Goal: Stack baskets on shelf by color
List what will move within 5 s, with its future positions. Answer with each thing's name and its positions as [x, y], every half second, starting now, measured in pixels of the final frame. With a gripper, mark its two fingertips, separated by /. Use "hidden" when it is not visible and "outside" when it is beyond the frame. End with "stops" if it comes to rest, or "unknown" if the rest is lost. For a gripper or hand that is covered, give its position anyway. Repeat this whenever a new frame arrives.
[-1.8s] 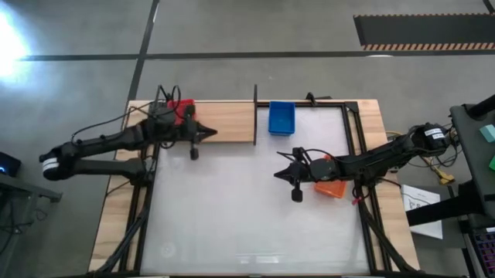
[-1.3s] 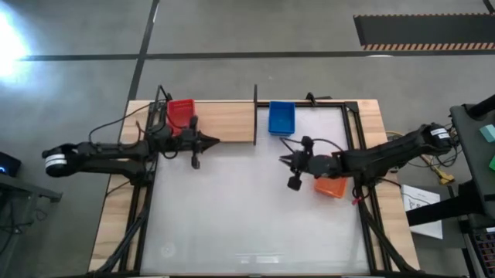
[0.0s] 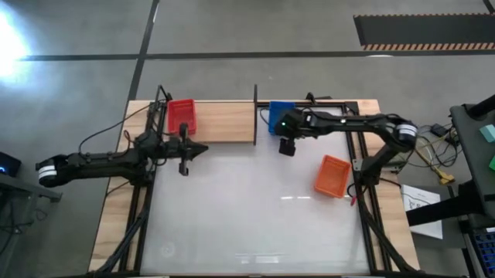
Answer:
blue basket: [282, 118] [282, 118] [282, 119] [282, 119] [286, 121] [286, 138] [254, 162] [230, 160] [223, 142] [216, 123] [214, 118]
robot's left gripper: [208, 146]/[208, 146] [207, 133]/[207, 133] [201, 127]/[201, 127] [197, 128]/[198, 128] [211, 146]/[211, 146] [211, 151]/[211, 151] [210, 151]/[211, 151] [199, 144]/[199, 145] [186, 140]/[186, 140] stops
robot's right gripper: [280, 138]/[283, 127] [276, 135]/[277, 128] [277, 134]/[278, 128] [279, 136]/[280, 131] [287, 137]/[287, 134] [291, 146]/[291, 146] [269, 190]/[269, 190] [231, 164]/[231, 164] [226, 142]/[226, 141] [219, 135]/[219, 134] [216, 135]/[217, 129]

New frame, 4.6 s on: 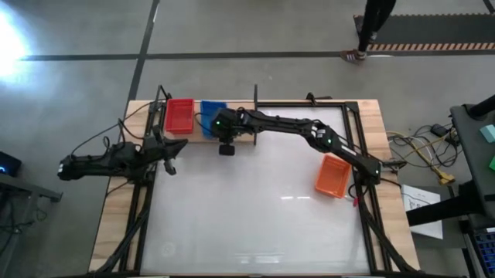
robot's left gripper: [188, 141]/[189, 141] [189, 142]/[189, 142] [192, 143]/[192, 143] [197, 146]/[197, 147] [204, 147]/[204, 148] [221, 149]/[221, 149] [225, 145]/[225, 145] [222, 141]/[222, 141] [209, 133]/[209, 133] [213, 127]/[213, 127] [235, 118]/[235, 118]
robot's right gripper: [220, 135]/[220, 133] [216, 135]/[217, 129] [216, 131]/[218, 122] [224, 142]/[224, 141] [242, 157]/[242, 157] [255, 157]/[255, 157] stops

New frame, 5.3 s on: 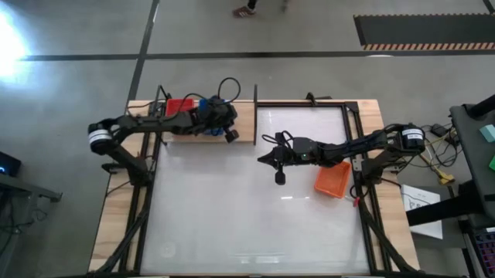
robot's left gripper: [236, 115]/[236, 115] [230, 117]/[230, 117] [226, 114]/[226, 114] [232, 113]/[232, 113] [228, 112]/[228, 112] [230, 111]/[230, 111] [227, 113]/[227, 113] [222, 108]/[222, 108] [219, 135]/[219, 135] [219, 144]/[219, 145] [220, 145]/[220, 145]
robot's right gripper: [258, 159]/[258, 159] [258, 159]/[258, 159] [258, 159]/[258, 159] [258, 159]/[258, 159] [258, 159]/[258, 159] [258, 159]/[258, 159] [258, 159]/[258, 159] [258, 158]/[258, 158] [276, 172]/[276, 168] [311, 192]/[315, 181] [327, 201]/[332, 191]

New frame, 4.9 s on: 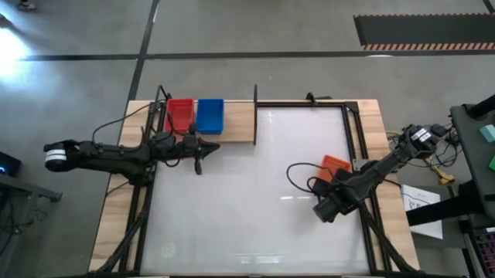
orange basket: [333, 176] [333, 176] [295, 180] [262, 180] [251, 171] [242, 164] [242, 164] [243, 164] [243, 164] [243, 165] [238, 156]
robot's left gripper: [220, 145]/[220, 145] [219, 145]/[219, 146] [219, 145]/[219, 145] [219, 145]/[219, 145] [219, 145]/[219, 145] [220, 149]/[220, 149] [230, 159]/[230, 159] [237, 169]/[237, 174] [242, 178]/[241, 186] [242, 182]/[241, 185] [236, 173]/[236, 174]
robot's right gripper: [326, 201]/[331, 190] [328, 200]/[331, 195] [305, 200]/[305, 200] [263, 200]/[263, 200] [247, 193]/[247, 190] [248, 180]/[248, 172] [269, 180]/[270, 180] [283, 175]/[283, 175] stops

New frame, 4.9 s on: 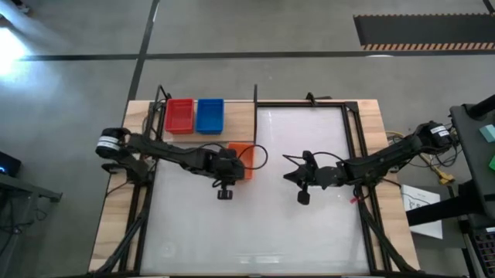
orange basket: [240, 161] [233, 139] [239, 124] [237, 115] stops
robot's left gripper: [238, 177]/[238, 178] [233, 156]/[233, 156] [238, 141]/[238, 141] [237, 131]/[237, 131] [238, 130]/[238, 131] [237, 128]/[237, 129] [236, 126]/[236, 130] [238, 126]/[238, 130] stops

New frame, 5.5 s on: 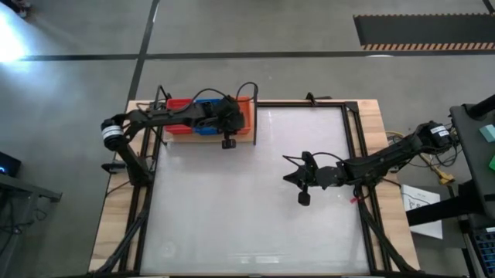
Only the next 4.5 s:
robot's left gripper: [240, 128]/[240, 128] [240, 126]/[240, 129] [238, 124]/[238, 127] [232, 137]/[233, 140] [222, 142]/[222, 142] [217, 142]/[217, 142] [208, 144]/[208, 144] [204, 145]/[204, 145] [198, 144]/[198, 144] [193, 142]/[193, 142]
robot's right gripper: [283, 178]/[283, 178] [283, 178]/[283, 178] [283, 178]/[283, 178] [283, 178]/[283, 178] [282, 174]/[282, 174] [280, 170]/[280, 170] [291, 163]/[291, 163] [300, 152]/[300, 152] [305, 149]/[305, 149] [314, 144]/[314, 144]

